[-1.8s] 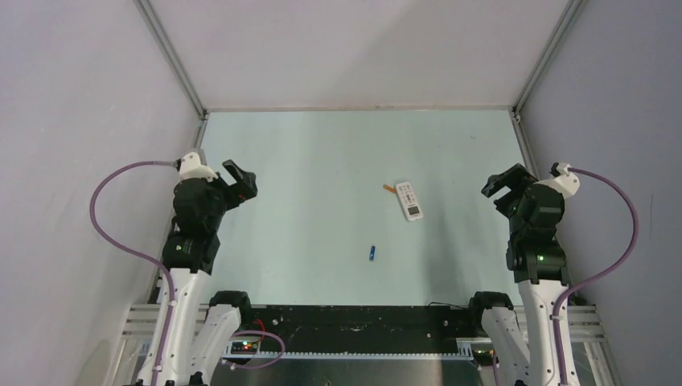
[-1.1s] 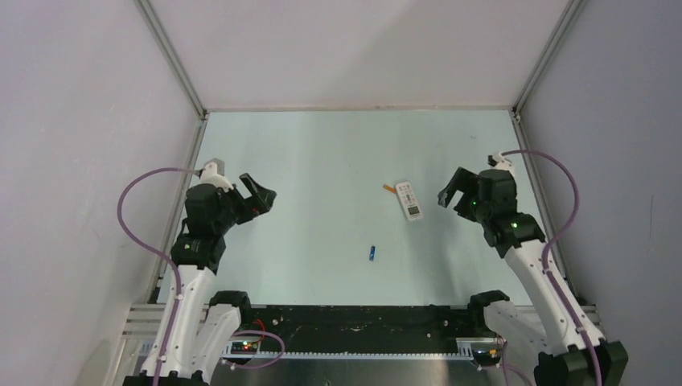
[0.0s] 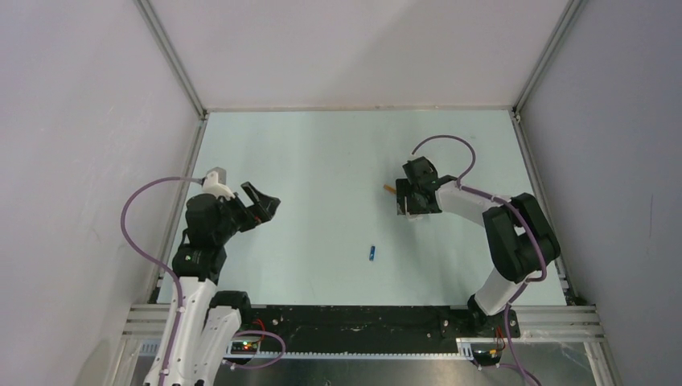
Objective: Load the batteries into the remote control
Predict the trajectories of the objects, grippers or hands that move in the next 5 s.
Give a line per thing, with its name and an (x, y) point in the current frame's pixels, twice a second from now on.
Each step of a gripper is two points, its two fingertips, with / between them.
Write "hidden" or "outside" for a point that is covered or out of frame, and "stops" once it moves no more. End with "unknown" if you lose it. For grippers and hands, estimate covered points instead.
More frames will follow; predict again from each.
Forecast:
white remote control: (409, 200) (403, 199) (379, 202) (348, 213) (337, 222) (337, 224) (333, 216) (327, 203) (321, 192) (317, 192) (315, 193)
robot's left gripper: (253, 209)/(277, 199) (254, 209)/(277, 200) (274, 199)/(296, 195) (314, 198)/(328, 211) (327, 202)/(332, 222) (331, 202)/(334, 213) (329, 199)/(333, 207) (314, 181)/(316, 178) (308, 184)/(307, 175) (309, 187)/(306, 177) (307, 190)/(304, 178)
robot's right gripper: (403, 211)/(426, 209) (406, 214)/(421, 213) (381, 208)/(393, 208) (349, 236)/(355, 233) (344, 242)/(347, 238) (344, 246)/(346, 241) (342, 243)/(347, 236) (327, 215)/(344, 208) (325, 187)/(348, 188) (319, 183)/(342, 187) (316, 184)/(334, 188)

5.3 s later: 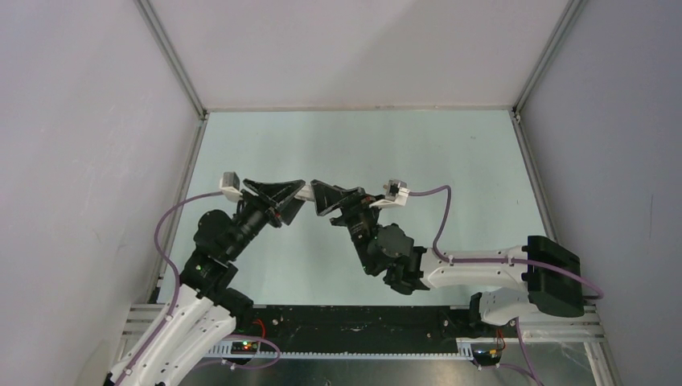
white remote control: (313, 194) (315, 190) (325, 191) (327, 208) (327, 223) (322, 225) (327, 218) (331, 207) (331, 201) (330, 199) (328, 196)
robot's left gripper: (306, 191)/(303, 180) (308, 192)/(304, 178) (310, 202)/(320, 205) (321, 222)/(325, 245) (327, 227)/(329, 247) (330, 230)/(330, 236) (336, 226)/(337, 231) (336, 214)/(341, 211) (336, 209)/(340, 203) stops
robot's right gripper: (315, 179)/(334, 185) (321, 174)/(331, 178) (336, 162)/(344, 165) (331, 199)/(335, 194) (311, 216)/(310, 207) (307, 215)/(303, 206) (319, 195)/(322, 181) (355, 212)/(362, 206) (343, 234)/(354, 223) (336, 226)/(347, 216) (331, 231)/(355, 211)

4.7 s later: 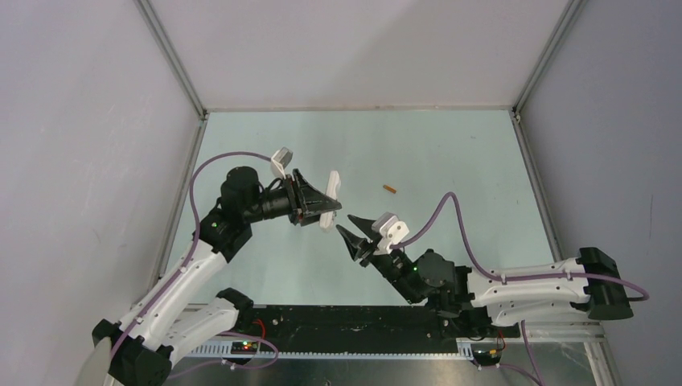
white remote control: (330, 199) (326, 193) (323, 190) (323, 190) (323, 192) (325, 202) (328, 208) (332, 211) (330, 214) stops
robot's left gripper: (336, 210)/(340, 204) (333, 203)/(337, 199) (329, 197)/(334, 195) (329, 197)/(334, 195) (329, 199)/(334, 197) (326, 200)/(336, 200) (324, 207)/(336, 208) (322, 208)/(334, 208) (322, 213)/(332, 211) stops
robot's right gripper: (337, 224)/(347, 216) (330, 225)/(355, 209) (317, 229)/(333, 226) (311, 217)/(322, 219) (309, 216)/(315, 217) (316, 232)/(324, 230) (329, 238)/(340, 227) (341, 236)/(351, 221) stops

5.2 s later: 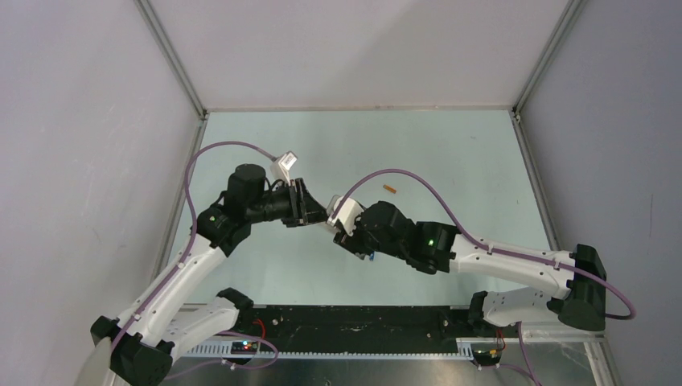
robot's left gripper: (325, 215)/(332, 214) (324, 215)/(332, 214) (328, 216)/(331, 216) (325, 210)/(329, 209) (321, 205)/(325, 205) stops
robot's right gripper: (343, 240)/(351, 223) (348, 241)/(356, 224) (347, 241)/(355, 224) (357, 235)/(378, 214) (349, 220)/(357, 223) (346, 222)/(350, 224) (345, 218)/(350, 221) (344, 217)/(349, 221) (344, 216)/(350, 220) (343, 214)/(347, 218) (342, 213)/(345, 216)

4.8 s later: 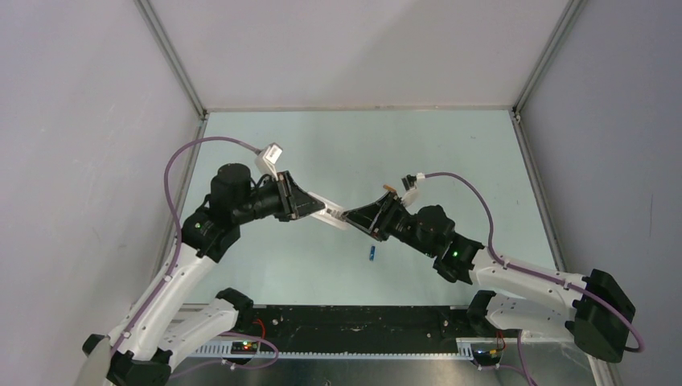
robot's right gripper: (343, 214)/(347, 218) (340, 213)/(344, 216) (340, 217)/(345, 221) (339, 215)/(342, 218) (347, 224)/(351, 227) (345, 225)/(351, 230) (342, 226)/(348, 232) (341, 226)/(345, 230) (338, 223)/(342, 227) stops

